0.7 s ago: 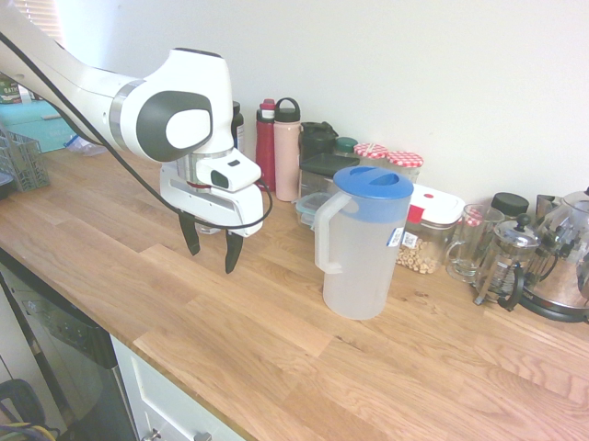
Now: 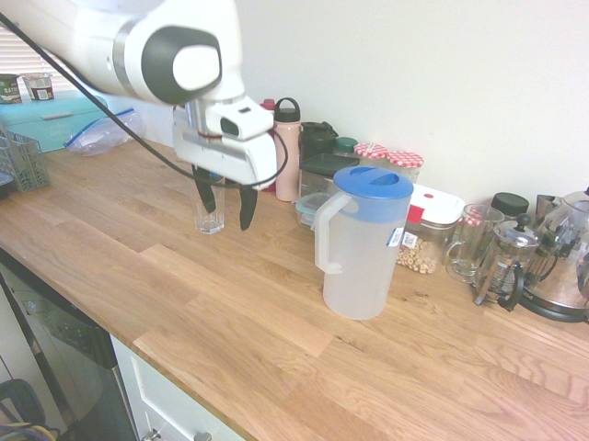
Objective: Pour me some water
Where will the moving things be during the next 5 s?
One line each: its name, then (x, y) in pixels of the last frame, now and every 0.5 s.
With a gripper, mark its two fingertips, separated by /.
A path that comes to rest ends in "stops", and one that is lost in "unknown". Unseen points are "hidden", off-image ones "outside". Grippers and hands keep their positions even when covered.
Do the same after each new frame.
translucent pitcher with blue lid: (363, 242) (363, 242) (363, 242) (364, 240) (366, 237) (368, 235) (369, 229) (363, 214) (294, 181) (238, 159) (222, 176)
gripper: (250, 213)/(218, 198) (294, 183)/(260, 161) (328, 215)/(289, 190) (347, 242)/(309, 218) (351, 242)/(324, 225) (347, 237)/(334, 229) (346, 232)/(340, 229) (340, 214)/(334, 211) (269, 171)/(262, 170) (227, 156)/(220, 156) (221, 151)/(214, 151)

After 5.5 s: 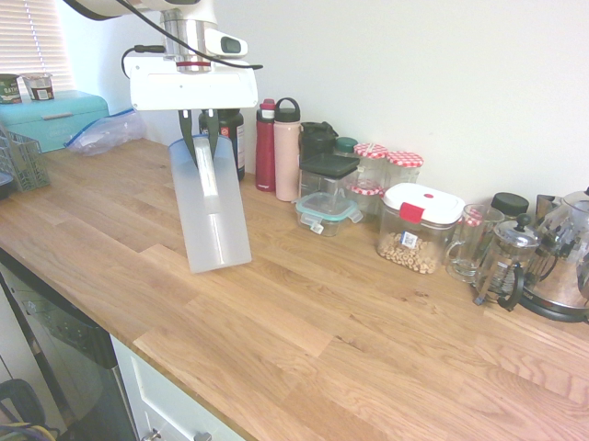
translucent pitcher with blue lid: (211, 202) (225, 194) (228, 187) (226, 185) (220, 178) (220, 180) (225, 174) (260, 181) (315, 200) (364, 224) (374, 232)
gripper: (211, 162)/(204, 163) (224, 151)/(217, 152) (226, 142)/(219, 144) (228, 134)/(222, 135) (224, 127)/(218, 129) (224, 129)/(218, 132) (228, 125)/(222, 127) (267, 149)/(260, 150) (317, 168)/(310, 168) (358, 204)/(351, 203) (364, 216)/(358, 213)

